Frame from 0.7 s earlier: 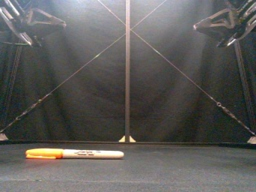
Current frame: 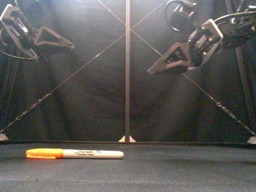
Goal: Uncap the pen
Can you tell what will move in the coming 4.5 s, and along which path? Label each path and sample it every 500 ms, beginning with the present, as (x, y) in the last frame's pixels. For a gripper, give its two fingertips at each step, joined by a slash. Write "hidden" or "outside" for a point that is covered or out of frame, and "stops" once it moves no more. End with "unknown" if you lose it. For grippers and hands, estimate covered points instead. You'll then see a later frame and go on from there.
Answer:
orange pen cap: (44, 154) (44, 154) (48, 146) (54, 133) (60, 121) (76, 86) (85, 64) (84, 62) (84, 62) (82, 65)
light gray marker pen body: (82, 154) (82, 154) (84, 146) (88, 133) (91, 120) (99, 89) (104, 69) (104, 68) (104, 68) (111, 71)
robot's left gripper: (64, 43)/(64, 43) (64, 47)/(64, 47) (64, 48)/(63, 48) (63, 48)/(63, 48) (69, 51)/(65, 43) (72, 54)/(65, 37) (77, 62)/(75, 43) (78, 66)/(76, 47) (77, 63)/(76, 52) (75, 63)/(74, 55)
robot's right gripper: (152, 65)/(152, 65) (123, 94)/(120, 100) (120, 128)/(117, 131) (120, 138)/(118, 138) (122, 99)/(122, 102) (128, 68)/(128, 72) (128, 66)/(127, 70) (127, 66)/(127, 69) (127, 65)/(126, 68) (135, 65)/(134, 68)

